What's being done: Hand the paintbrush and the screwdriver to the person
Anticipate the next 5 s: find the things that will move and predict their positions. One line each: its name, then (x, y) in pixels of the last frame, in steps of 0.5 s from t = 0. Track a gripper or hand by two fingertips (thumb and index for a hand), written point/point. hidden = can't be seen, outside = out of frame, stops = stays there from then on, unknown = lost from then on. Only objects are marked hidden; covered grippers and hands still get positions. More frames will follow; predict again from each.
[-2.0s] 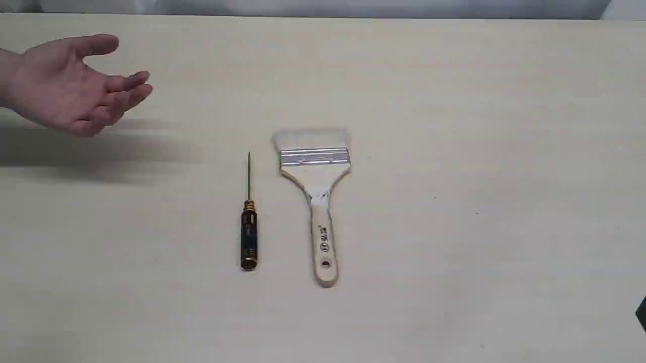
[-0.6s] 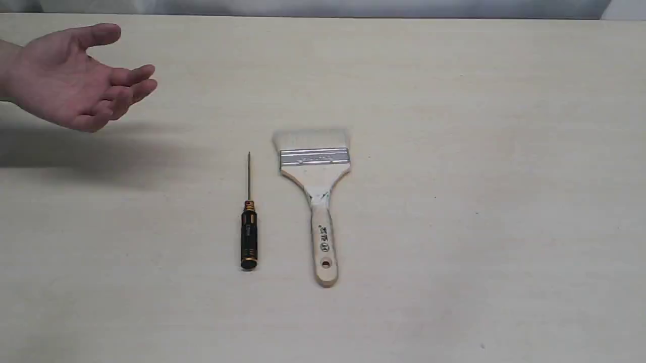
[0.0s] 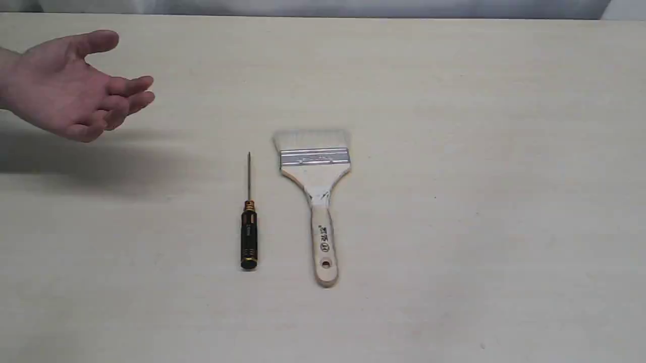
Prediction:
person's hand: (117, 38)/(152, 80) (116, 42)/(151, 86) (116, 37)/(150, 79) (118, 38)/(152, 79) (121, 40)/(154, 79) (125, 42)/(159, 82) (130, 41)/(164, 81) stops
robot's right gripper: outside outside outside (370, 112)/(374, 109) (267, 131)/(284, 120) (301, 141)/(338, 121) (278, 176)/(312, 160) (310, 197)/(350, 182) (300, 210)/(340, 197) (290, 208)/(330, 196) (306, 218)/(347, 206)

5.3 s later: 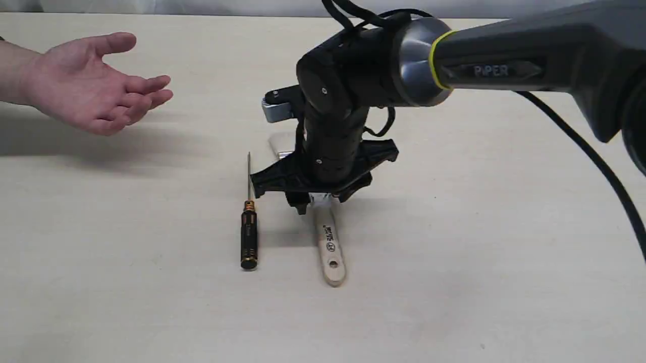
wide wooden paintbrush: (318, 200) (315, 196) (307, 178) (292, 137) (220, 83) (151, 69) (121, 96) (103, 120) hidden hidden hidden
person's hand: (134, 40)/(169, 80) (135, 40)/(170, 79) (137, 41)/(172, 80) (139, 45)/(174, 85) (144, 45)/(185, 90) (156, 47)/(205, 90) (152, 48)/(182, 97) (139, 47)/(142, 108) outside outside (165, 10)/(209, 66)
robot's right gripper: (297, 210)/(338, 199) (296, 217)/(337, 207) (304, 204)/(329, 196) (294, 165)/(319, 156) (209, 87)/(239, 77) (129, 69)/(160, 59) (127, 104)/(164, 90) (167, 107)/(212, 89) (202, 150)/(248, 132) (204, 209)/(246, 192) (222, 226)/(260, 209)

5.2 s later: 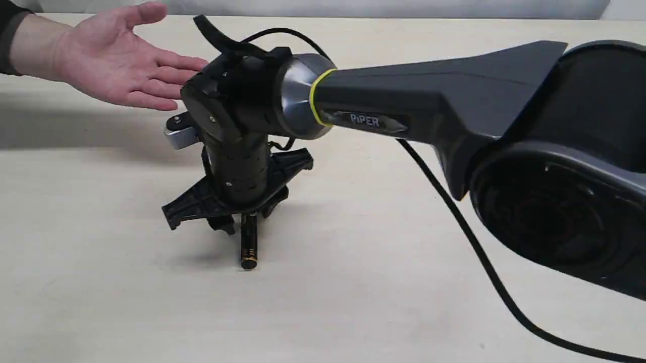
black and gold screwdriver: (249, 214) (250, 195) (216, 106) (136, 36) (121, 63) (93, 93) hidden hidden hidden hidden hidden
person's hand: (165, 10)/(209, 66) (165, 5)/(207, 57) (162, 14)/(206, 65) (164, 40)/(210, 95) (150, 54)/(205, 118) (105, 64)/(165, 159) outside outside outside outside outside
robot's right gripper: (227, 233)/(263, 216) (251, 233)/(267, 224) (208, 113)/(229, 104) (111, 38)/(133, 31) (96, 56)/(133, 43) (175, 59)/(183, 56) (184, 22)/(190, 19) (234, 123)/(241, 121) (398, 14)/(404, 9) (624, 85)/(630, 83) outside

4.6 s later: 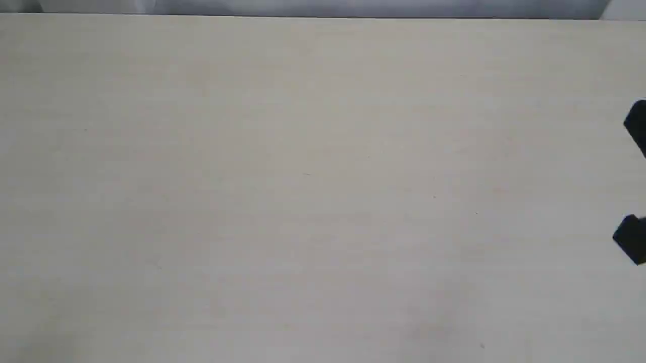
robot's right gripper: (639, 100)/(645, 99) outside outside outside outside outside outside stops

